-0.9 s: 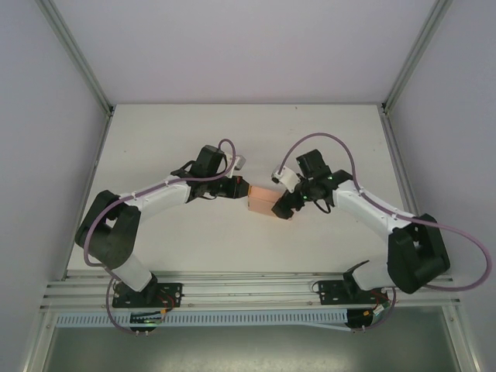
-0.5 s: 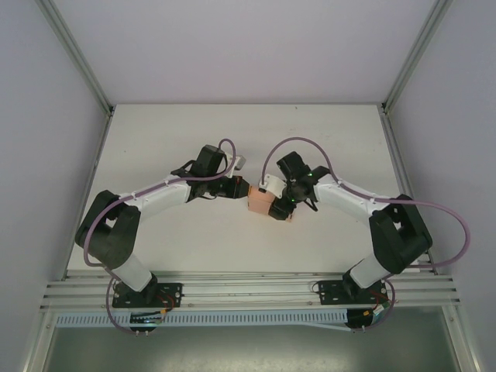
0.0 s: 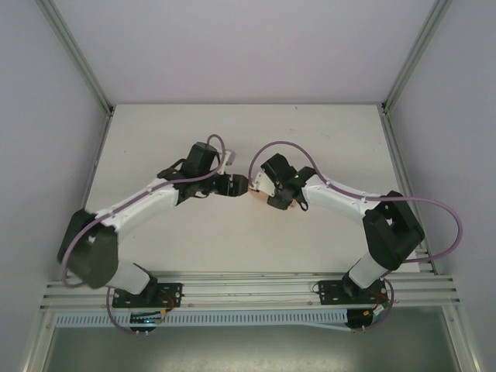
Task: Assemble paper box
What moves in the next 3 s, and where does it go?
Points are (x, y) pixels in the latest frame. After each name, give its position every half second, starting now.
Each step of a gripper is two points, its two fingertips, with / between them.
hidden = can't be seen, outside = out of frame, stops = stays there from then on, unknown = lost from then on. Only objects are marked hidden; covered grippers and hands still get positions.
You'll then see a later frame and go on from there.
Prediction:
salmon-pink paper box: (273, 193) (249, 185) stops
robot's left gripper: (231, 181)/(248, 183) (174, 197)/(201, 193) (178, 210)/(204, 204) (178, 209)/(204, 204) (172, 204)/(199, 198) (134, 185)/(161, 178) (139, 171)/(167, 169)
robot's right gripper: (274, 198)/(277, 187) (256, 184)/(257, 173) (252, 192)/(253, 176) (253, 206)/(253, 181) (264, 188)/(279, 163) (338, 181)/(366, 184) (338, 170)/(364, 174)

